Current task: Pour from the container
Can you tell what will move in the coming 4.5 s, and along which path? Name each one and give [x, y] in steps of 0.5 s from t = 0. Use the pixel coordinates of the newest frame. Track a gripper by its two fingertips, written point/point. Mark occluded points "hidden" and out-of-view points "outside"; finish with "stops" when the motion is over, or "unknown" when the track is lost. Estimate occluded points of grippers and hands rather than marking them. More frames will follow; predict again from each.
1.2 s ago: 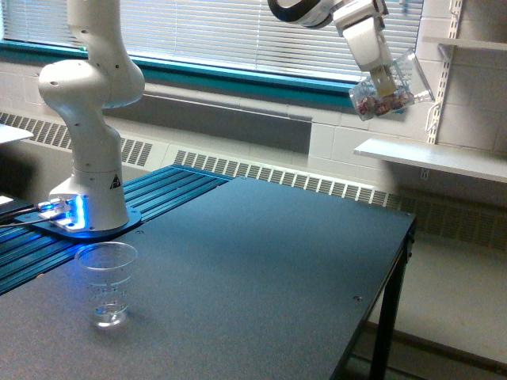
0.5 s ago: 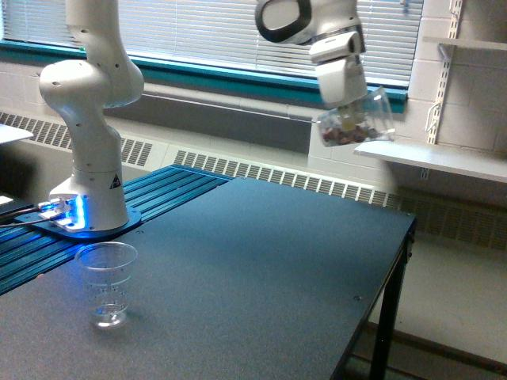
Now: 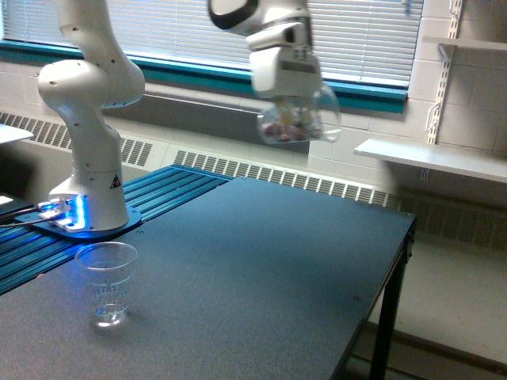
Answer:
clear plastic container: [301, 117] [255, 125] [214, 136] [165, 151] [128, 161] [100, 169] [74, 179] [68, 194] [73, 202] [77, 208]
small wrapped candies: [288, 131] [242, 139] [202, 147] [154, 162] [117, 171] [89, 176] [65, 185] [62, 199] [72, 219] [110, 313]
gripper: [300, 125]/[302, 125] [251, 131]/[253, 131] [210, 141]/[213, 141] [161, 155]/[164, 156] [121, 165]/[125, 165] [92, 169]/[96, 169] [66, 179]/[70, 178] [59, 192]/[63, 191] [63, 200]/[67, 199] [66, 204]/[69, 203]

